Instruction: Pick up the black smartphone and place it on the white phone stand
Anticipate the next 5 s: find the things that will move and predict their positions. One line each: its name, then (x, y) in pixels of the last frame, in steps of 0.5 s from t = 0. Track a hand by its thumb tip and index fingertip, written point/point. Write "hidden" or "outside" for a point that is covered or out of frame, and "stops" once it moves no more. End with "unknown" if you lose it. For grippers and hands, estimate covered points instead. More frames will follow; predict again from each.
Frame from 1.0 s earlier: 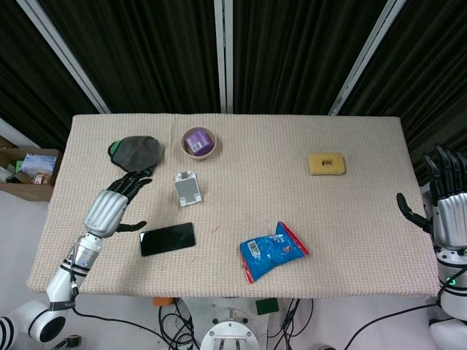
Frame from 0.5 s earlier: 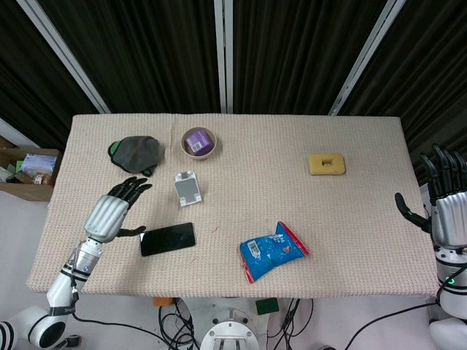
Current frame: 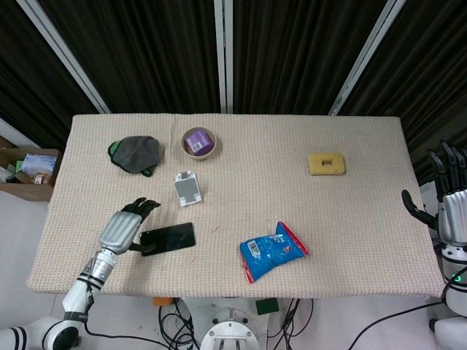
black smartphone: (168, 239) (168, 239) (168, 239) (167, 234) (167, 233) (167, 233) (167, 233) (169, 230) (169, 232) (164, 226) (150, 203)
left robot hand: (155, 247)/(160, 204) (163, 255)/(171, 214) (164, 256)/(173, 217) (155, 250)/(167, 212) (153, 247)/(165, 213) (151, 247)/(164, 217) (152, 246)/(164, 217) (152, 244)/(166, 214) (151, 244)/(166, 214) (147, 239)/(162, 209) (128, 214)/(145, 184)
right robot hand: (404, 191)/(429, 151) (408, 192)/(436, 152) (405, 194)/(431, 154) (407, 195)/(433, 157) (409, 195)/(436, 157) (409, 195)/(437, 157) (406, 197)/(432, 159) (408, 196)/(434, 158) (406, 197)/(432, 160) (407, 197)/(432, 160) (413, 195)/(441, 157)

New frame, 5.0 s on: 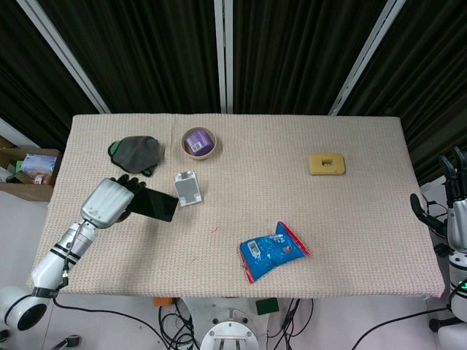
black smartphone: (150, 203) (171, 186) (185, 177) stops
left robot hand: (128, 214)/(145, 184) (152, 187)/(175, 169) (167, 174)/(195, 160) (171, 176)/(199, 162) (171, 179)/(197, 164) (169, 176)/(194, 161) (167, 176)/(191, 162) (165, 176)/(186, 155) (130, 198)/(134, 168) (94, 219)/(81, 181) (59, 241)/(29, 194)
right robot hand: (413, 195)/(441, 157) (418, 195)/(448, 158) (417, 195)/(447, 158) (414, 195)/(443, 157) (412, 194)/(439, 157) (411, 193)/(435, 156) (412, 193)/(438, 156) (412, 192)/(436, 155) (415, 205)/(434, 167) (419, 218)/(432, 179) (422, 230)/(431, 190)

